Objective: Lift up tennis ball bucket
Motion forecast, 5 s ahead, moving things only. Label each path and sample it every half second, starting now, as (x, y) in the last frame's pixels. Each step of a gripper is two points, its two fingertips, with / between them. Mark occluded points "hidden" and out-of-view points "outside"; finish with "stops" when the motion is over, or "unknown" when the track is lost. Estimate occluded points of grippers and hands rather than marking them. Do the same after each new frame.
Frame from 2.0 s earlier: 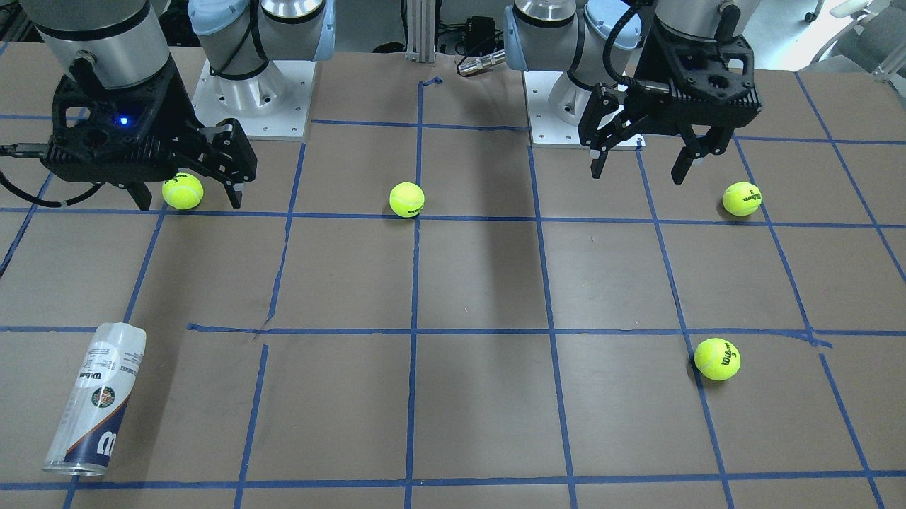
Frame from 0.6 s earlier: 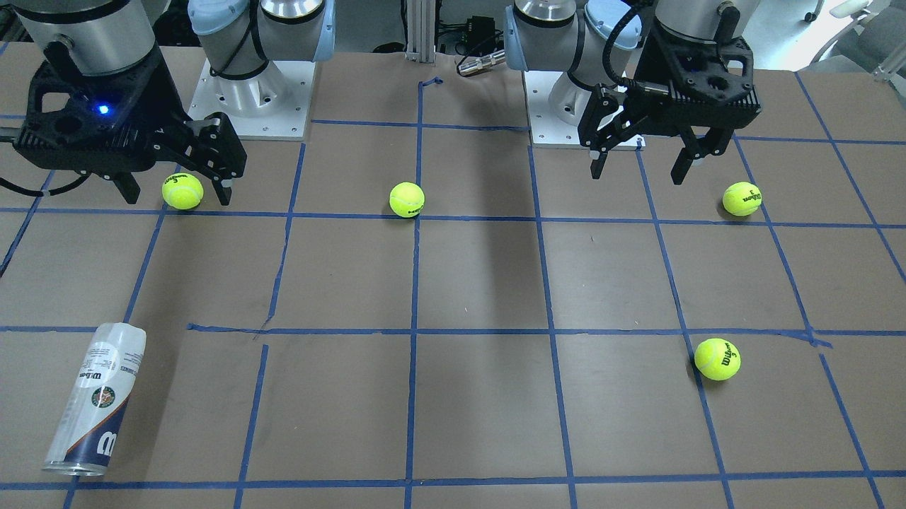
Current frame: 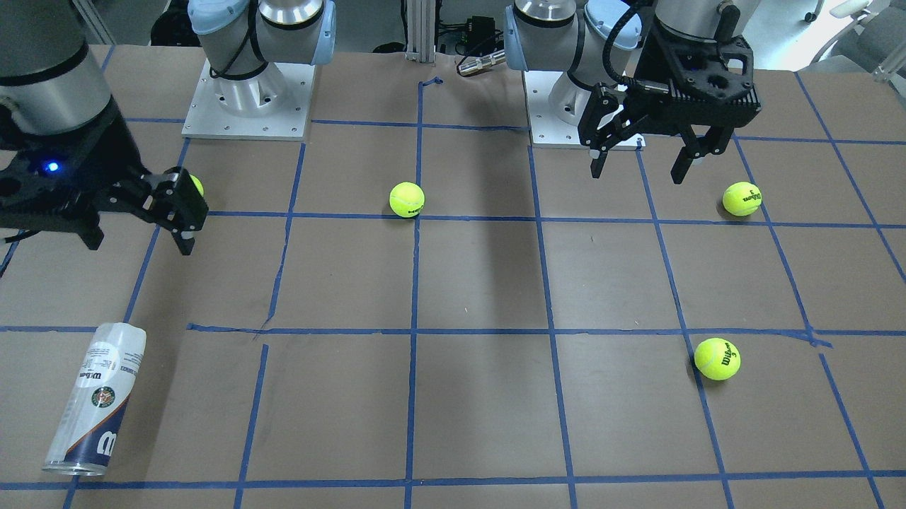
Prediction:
clear tennis ball can with white and blue label: (96, 399) (96, 399) (96, 399) (96, 399) (96, 399) (96, 399) (96, 404) (96, 410) (151, 409) (206, 407) (261, 406)
robot's right gripper: (185, 251)/(102, 246) (97, 356)/(24, 343) (73, 430)/(4, 417) (79, 464)/(13, 455) (98, 465)/(35, 458) (114, 454)/(53, 452) (119, 449)/(65, 453) (116, 459)/(66, 466) (157, 454)/(118, 467) (229, 434)/(192, 456) (295, 404)/(264, 431)

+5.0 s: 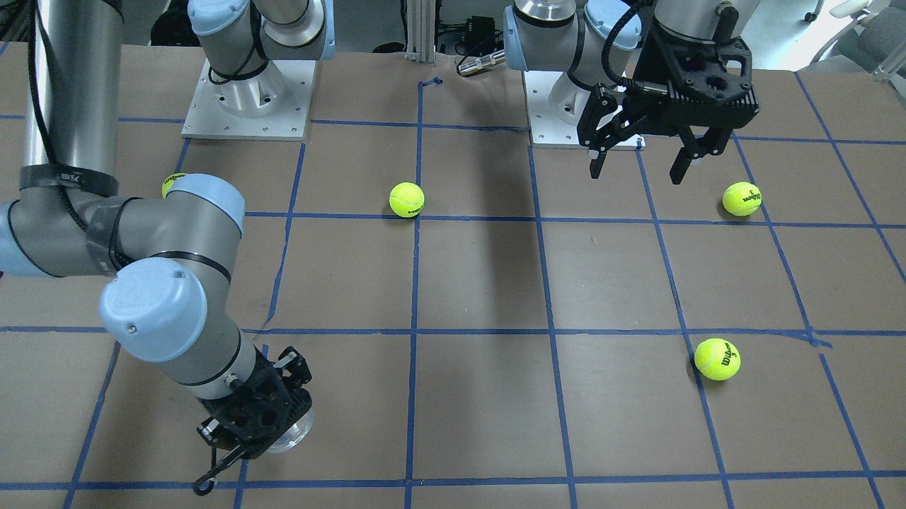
clear tennis ball can with white and blue label: (263, 406) (321, 373) (378, 339) (412, 320) (425, 316) (444, 315) stops
robot's left gripper: (670, 180)/(596, 176) (670, 180)/(596, 175) (670, 180)/(596, 175) (670, 180)/(596, 175) (671, 180)/(597, 176) (671, 181)/(597, 176) (670, 181)/(597, 176) (660, 197)/(589, 191) (613, 249)/(550, 239) (563, 301)/(509, 288) (528, 317)/(485, 303)
robot's right gripper: (298, 403)/(268, 430) (387, 362)/(369, 394) (437, 329)/(431, 360) (467, 308)/(467, 338) (469, 306)/(469, 334) (486, 287)/(487, 331) (481, 291)/(481, 338) (447, 304)/(438, 356) (364, 287)/(332, 345) (290, 243)/(230, 293) (261, 176)/(190, 220)

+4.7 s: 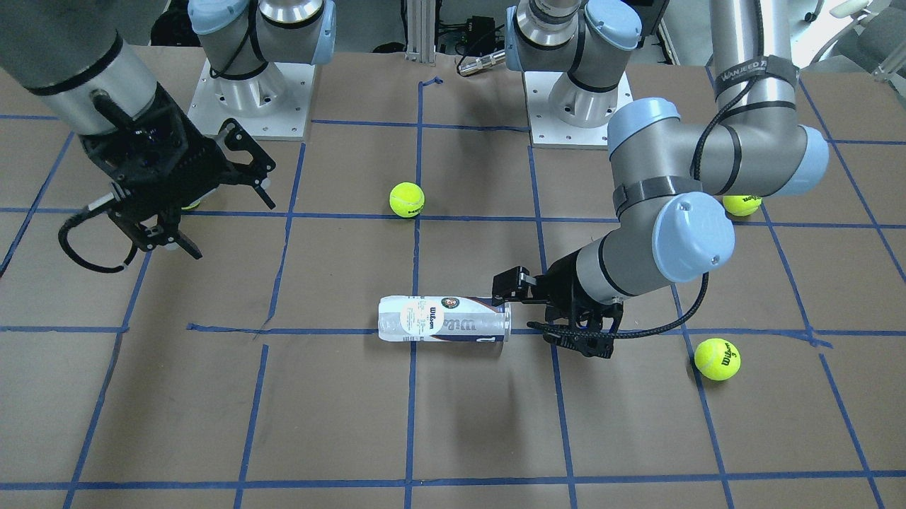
clear tennis ball can with white and blue label: (444, 318) (439, 319) (434, 319) (444, 324) (470, 332) (492, 345) (507, 375) (507, 372) (506, 366) (512, 366) (518, 365)
robot's left gripper: (545, 313)/(496, 300) (509, 311)/(471, 297) (494, 308)/(468, 300) (486, 310)/(479, 310) (485, 303)/(482, 304) (511, 313)/(507, 314) (503, 341)/(499, 341) (488, 354)/(484, 354) (492, 341)/(488, 341) (494, 342)/(489, 343) (519, 336)/(463, 339)
robot's right gripper: (270, 208)/(204, 254) (257, 161)/(184, 204) (238, 162)/(160, 200) (233, 162)/(152, 193) (229, 155)/(145, 172) (221, 154)/(138, 157) (224, 155)/(142, 156) (242, 155)/(161, 151) (248, 163)/(170, 154) stops

